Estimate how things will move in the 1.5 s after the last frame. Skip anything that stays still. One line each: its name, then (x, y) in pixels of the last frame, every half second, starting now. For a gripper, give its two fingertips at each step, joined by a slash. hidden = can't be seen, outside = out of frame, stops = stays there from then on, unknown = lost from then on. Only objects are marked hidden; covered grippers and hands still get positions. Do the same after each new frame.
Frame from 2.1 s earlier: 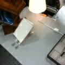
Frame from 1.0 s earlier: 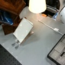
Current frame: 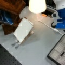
gripper: outside (50, 26)/(61, 29) (43, 23)/(52, 27) (41, 22)/(50, 26)

